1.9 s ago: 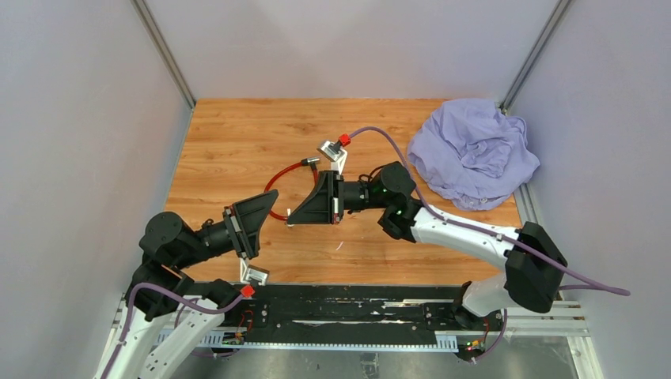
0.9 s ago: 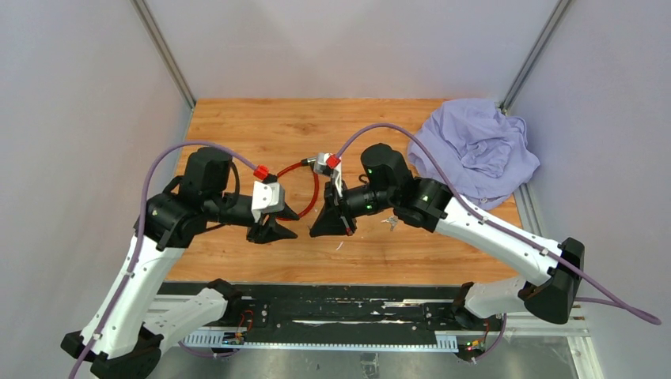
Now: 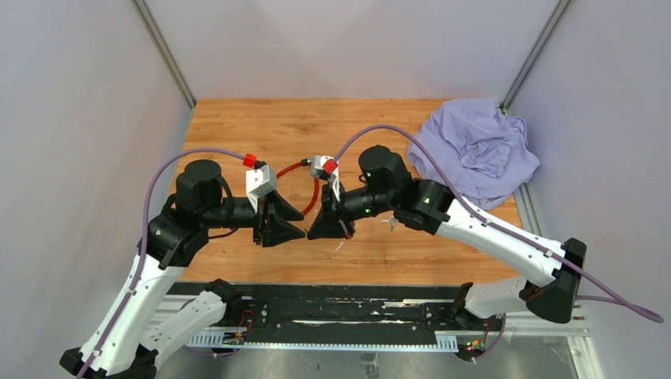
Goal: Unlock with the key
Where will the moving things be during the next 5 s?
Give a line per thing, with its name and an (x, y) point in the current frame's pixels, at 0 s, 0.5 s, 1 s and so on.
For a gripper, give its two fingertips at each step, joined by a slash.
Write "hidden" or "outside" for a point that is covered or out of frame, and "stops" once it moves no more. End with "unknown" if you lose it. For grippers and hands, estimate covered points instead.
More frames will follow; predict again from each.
robot's left gripper: (304, 218)/(306, 233) (306, 222)/(307, 230) (306, 228)/(306, 228) (305, 222)/(307, 232) (302, 222)/(303, 229) (304, 220)/(305, 231) (305, 219)/(306, 226) (305, 223)/(305, 223) (305, 225)/(305, 225) (302, 231)/(302, 231) (297, 224)/(297, 224)
robot's right gripper: (307, 236)/(307, 236) (305, 237)/(305, 236) (304, 236)/(304, 235) (304, 232)/(304, 232) (304, 229)/(305, 229) (304, 231)/(304, 230) (304, 231)/(304, 231) (303, 231)/(303, 230) (303, 232)/(303, 231) (303, 236)/(305, 225) (312, 210)/(312, 201)

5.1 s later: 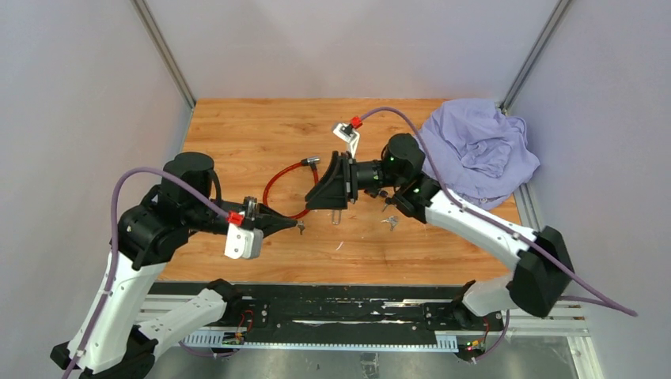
small silver keys on ring: (301, 226) (297, 224) (296, 230) (294, 235) (294, 236) (294, 237) (295, 239) (297, 241) (302, 233) (308, 226) (326, 222)
robot's left gripper: (297, 223)/(297, 223) (293, 227)/(293, 227) (290, 237)/(290, 237) (289, 242)/(289, 242) (289, 243)/(289, 243) (289, 243)/(289, 243) (289, 243)/(289, 243) (289, 241)/(289, 241) (290, 230)/(290, 230) (301, 209)/(291, 216) (306, 178)/(290, 200)
robot's right gripper: (306, 206)/(305, 199) (304, 197)/(296, 198) (305, 205)/(299, 206) (301, 225)/(297, 222) (293, 226)/(290, 224) (289, 228)/(287, 229) (290, 235)/(288, 235) (291, 235)/(291, 236) (294, 232)/(294, 232) (299, 219)/(299, 219) (320, 210)/(320, 210)

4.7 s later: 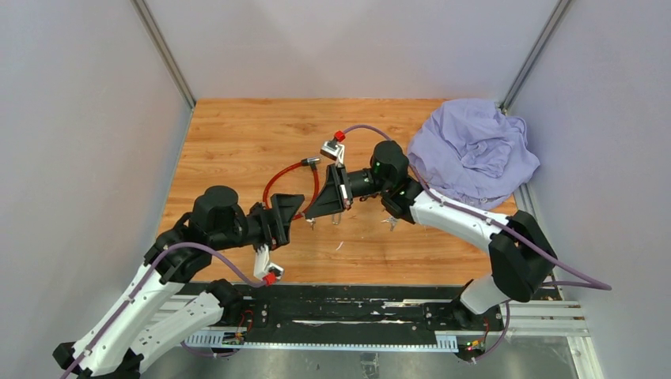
small silver keys on ring: (310, 222) (339, 222) (368, 221) (381, 220) (382, 220) (382, 220) (380, 219) (372, 218) (364, 221) stops
brass padlock: (337, 213) (337, 213) (337, 213) (337, 213) (335, 213) (332, 212) (325, 207) (308, 197) (302, 213) hidden hidden
robot's left gripper: (304, 197)/(289, 210) (315, 176)/(304, 206) (323, 192)/(336, 210) (329, 203)/(344, 212) (336, 202)/(345, 209) (334, 203)/(345, 212) (338, 210)/(343, 216) (314, 174)/(313, 185) (309, 217)/(304, 227) (306, 222)/(301, 232) (309, 216)/(304, 227)
robot's right gripper: (305, 215)/(305, 215) (348, 205)/(348, 205) (373, 213)/(373, 213) (379, 213)/(380, 213) (379, 211)/(379, 211) (379, 212)/(379, 211) (378, 212)/(379, 212) (369, 209)/(369, 208) (364, 213)/(364, 213) (354, 219)/(355, 219) (359, 218)/(359, 218)

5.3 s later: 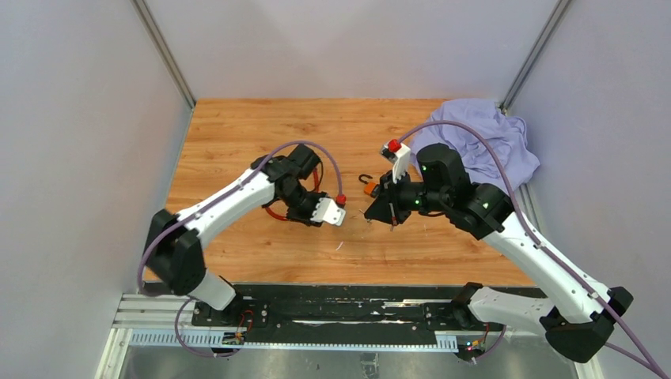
small silver keys on ring: (368, 220) (372, 221) (375, 220) (377, 221) (377, 223) (379, 225) stops
red cable lock: (290, 189) (291, 193) (291, 199) (292, 205) (293, 210) stops
robot's left gripper: (315, 216)/(311, 225) (313, 197)/(309, 205) (287, 210)/(282, 217) (304, 225)/(300, 233) (327, 200)/(325, 209) (327, 200)/(325, 213) (328, 182)/(323, 208) (287, 103)/(294, 136) (299, 163)/(292, 192) (318, 195)/(301, 218) (316, 170)/(303, 196)
robot's right gripper: (365, 214)/(365, 214) (374, 213)/(374, 213) (374, 213)/(374, 213) (374, 214)/(374, 214) (375, 214)/(376, 214) (378, 216)/(378, 216) stops

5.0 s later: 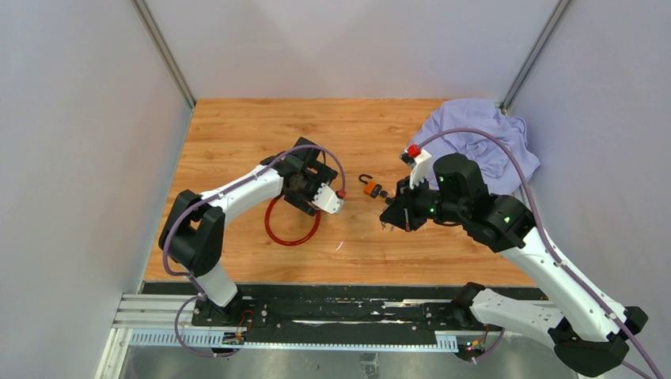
robot's left gripper: (317, 171)/(303, 197) (314, 191)/(301, 215) (318, 200)/(310, 213) (317, 202)/(315, 206) (317, 193)/(317, 193) (290, 186)/(290, 186) (273, 205)/(272, 205) (281, 204)/(272, 218) (287, 209)/(280, 223) (288, 214)/(284, 222) (285, 219)/(284, 220)

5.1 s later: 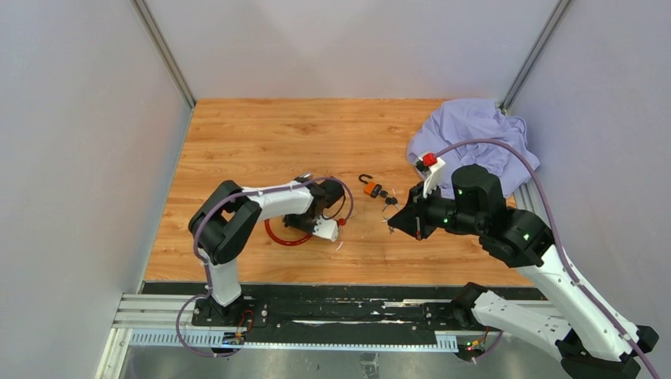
small silver keys on ring: (390, 228) (376, 230) (356, 232) (348, 236) (347, 239) (345, 238) (343, 237) stops
robot's left gripper: (285, 217)/(285, 219) (284, 184)/(285, 186) (317, 218)/(317, 220) (327, 218)/(326, 220) (331, 225)/(330, 227) stops
robot's right gripper: (389, 220)/(389, 220) (374, 225)/(375, 225) (348, 228)/(349, 227) (343, 230)/(344, 229) (344, 235)/(344, 234) (342, 235)/(342, 235) (341, 232)/(341, 231) stops

